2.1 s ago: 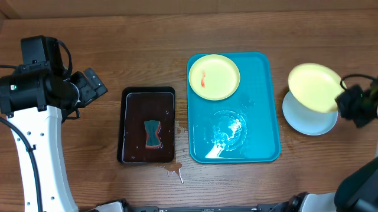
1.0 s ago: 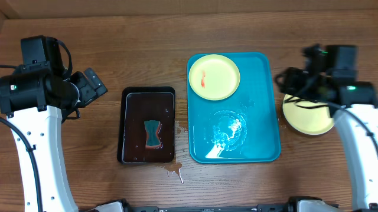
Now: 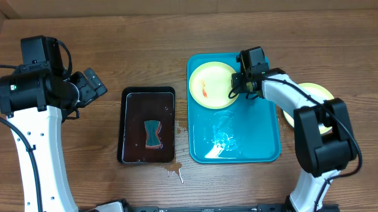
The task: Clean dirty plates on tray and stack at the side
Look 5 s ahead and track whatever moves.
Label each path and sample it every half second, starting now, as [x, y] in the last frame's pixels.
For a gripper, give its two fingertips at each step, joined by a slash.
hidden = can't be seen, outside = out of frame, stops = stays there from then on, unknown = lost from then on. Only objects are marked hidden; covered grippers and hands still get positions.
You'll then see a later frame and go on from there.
yellow plate: [214, 85] [235, 87] [228, 111] [220, 125] stops
green and orange sponge: [153, 134] [153, 134] [153, 134] [153, 134] [153, 134] [153, 136] [152, 127] [149, 117] [147, 112] [146, 112] [149, 109]
robot's left gripper: [69, 110]/[99, 88] [69, 110]/[98, 88] [69, 110]/[98, 88] [92, 102]/[121, 83] [126, 109]/[150, 102] [150, 130]/[157, 129] [151, 129]/[151, 129] [146, 102]/[146, 102] [145, 104]/[145, 104] [144, 100]/[144, 100] [146, 99]/[147, 99]
robot's right gripper: [240, 83]/[240, 83] [268, 86]/[268, 86] [254, 116]/[255, 116] [244, 126]/[251, 127] [248, 104]/[261, 105] [249, 111]/[262, 112] [259, 110]/[269, 111] [264, 114]/[276, 117] [247, 120]/[258, 122] [242, 124]/[248, 124] [244, 124]/[244, 125]

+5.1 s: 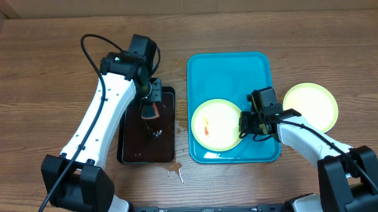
green and orange sponge: [149, 108] [149, 108] [154, 114] [162, 112] [204, 116] [205, 121] [207, 127] [213, 134] [204, 128] [211, 120] [217, 129]
robot's left gripper: [148, 99]/[148, 99] [148, 99]/[148, 99] [153, 105]/[153, 105] [159, 104]/[159, 104] [209, 100]/[209, 100] [205, 115]/[205, 115] [213, 118]/[214, 118] [216, 131]/[217, 132] [198, 120]/[198, 120] [218, 113]/[218, 113] [233, 126]/[233, 126]

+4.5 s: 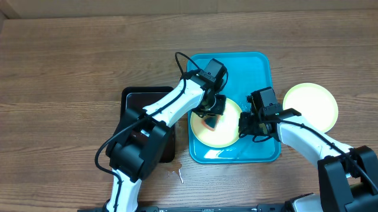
yellow plate: [217, 122] [217, 123] [217, 123] [216, 123] [216, 123] [209, 116] [202, 109] [173, 105] [161, 107] [157, 107] [154, 110]
green and orange sponge: [211, 120] [217, 129] [213, 130] [192, 118] [171, 105] [163, 114] [155, 123] [151, 127] [151, 127] hidden hidden
robot's left gripper: [218, 113]/[218, 113] [233, 126]/[233, 126] [215, 129]/[215, 129] [198, 118]/[198, 118] [167, 94]/[168, 94] [147, 123]/[150, 122] [119, 107]/[147, 97] [83, 100]/[113, 82] [84, 105]/[114, 87] stops
robot's right gripper: [243, 126]/[243, 126] [243, 127]/[243, 127] [243, 127]/[243, 127] [243, 127]/[243, 127] [243, 127]/[243, 127] [244, 128]/[244, 128] [247, 117]/[247, 117] [203, 95]/[203, 95] [192, 99]/[192, 99] [188, 101]/[188, 101] [184, 105]/[184, 105]

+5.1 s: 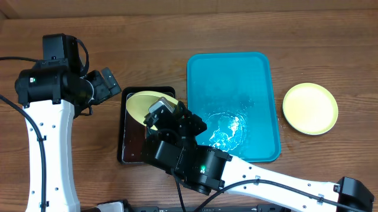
yellow plate: [154, 110] [154, 110] [159, 105] [194, 86] [292, 80] [315, 103] [311, 108] stops
robot's right gripper: [184, 105]/[184, 104] [184, 104]/[184, 104] [188, 98]/[188, 98] [215, 83]/[215, 83] [335, 101]/[335, 101] [329, 127]/[331, 131] [302, 98]/[312, 107] [243, 112]/[256, 112] [236, 115]/[254, 114] [232, 114]/[261, 112] [232, 114]/[261, 112]

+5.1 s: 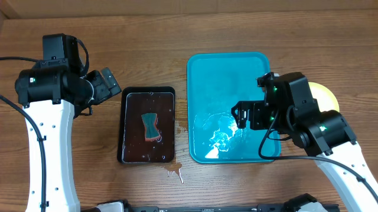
robot's left gripper: [84, 105]/[114, 87] [84, 105]/[114, 87] [84, 105]/[114, 87] [84, 105]/[114, 87] [84, 105]/[114, 87] [84, 105]/[114, 87] [71, 88]/[109, 75] [92, 113]/[130, 116] [107, 117]/[141, 122] [115, 123]/[146, 127] [115, 123]/[146, 127]
robot's right gripper: [235, 113]/[264, 111] [298, 92]/[334, 98] [298, 108]/[332, 114] [286, 115]/[315, 118] [283, 116]/[311, 120] stops

